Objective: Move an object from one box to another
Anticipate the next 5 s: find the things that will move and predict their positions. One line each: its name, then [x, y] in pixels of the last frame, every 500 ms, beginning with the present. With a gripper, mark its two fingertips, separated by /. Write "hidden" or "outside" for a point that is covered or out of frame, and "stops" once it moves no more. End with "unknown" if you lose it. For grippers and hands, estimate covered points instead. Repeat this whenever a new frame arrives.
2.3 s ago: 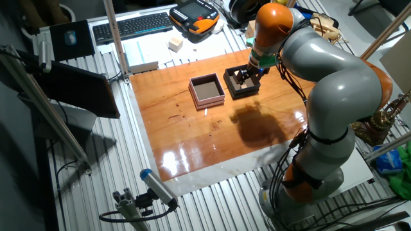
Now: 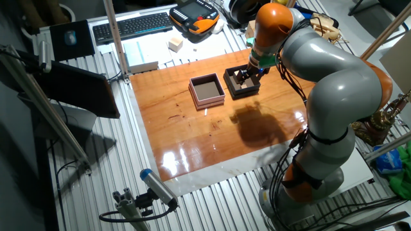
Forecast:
gripper: [241, 84]/[257, 80] [241, 84]/[257, 80] [243, 83]/[253, 80] [245, 82]/[249, 81] [246, 80]/[246, 80] [246, 80]/[246, 80] [246, 79]/[246, 79] [247, 77]/[247, 77] stops

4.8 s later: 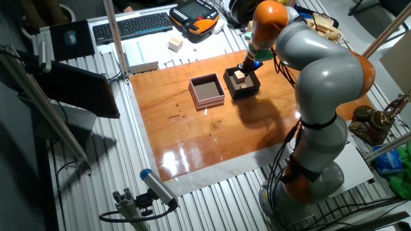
gripper: [245, 75]/[245, 75] [245, 75]/[245, 75] [244, 75]/[244, 75] [244, 72]/[244, 72] [244, 72]/[244, 72] [243, 72]/[243, 72] [242, 73]/[242, 73] [241, 74]/[243, 74] [238, 76]/[245, 73] [234, 76]/[247, 73] [233, 77]/[247, 74]

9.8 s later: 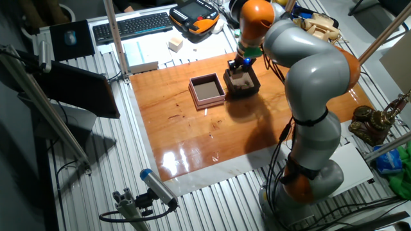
large wooden cube: [237, 74] [231, 76] [229, 77] [228, 78] [224, 78] [219, 80] [212, 84] [209, 87] [208, 89] stops
gripper: [233, 73]/[241, 71] [227, 75]/[235, 73] [224, 76]/[233, 74] [224, 77]/[233, 74] [222, 77]/[230, 75] [211, 81]/[220, 80] [207, 84]/[216, 82] [205, 86]/[214, 85] [204, 89]/[213, 87] stops

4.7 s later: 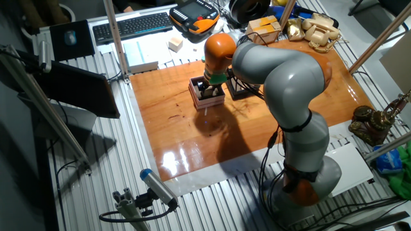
gripper: [204, 91]/[212, 89] [203, 91]/[212, 90] [203, 92]/[212, 90] [203, 92]/[212, 90] [201, 92]/[213, 89] [201, 89]/[215, 87] [210, 84]/[217, 83] [221, 82]/[222, 82] [231, 83]/[231, 83] [240, 82]/[240, 82] [244, 82]/[244, 82]

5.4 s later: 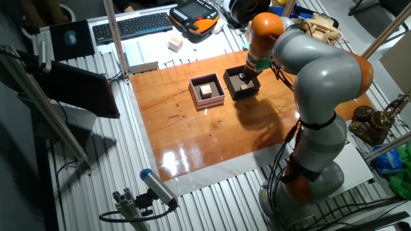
gripper: [246, 83]/[246, 83] [248, 83]/[248, 83] [248, 83]/[248, 83] [248, 83]/[248, 83] [249, 83]/[249, 83] [247, 83]/[247, 83] [245, 85]/[248, 84] [241, 87]/[250, 84] [238, 88]/[249, 85] stops

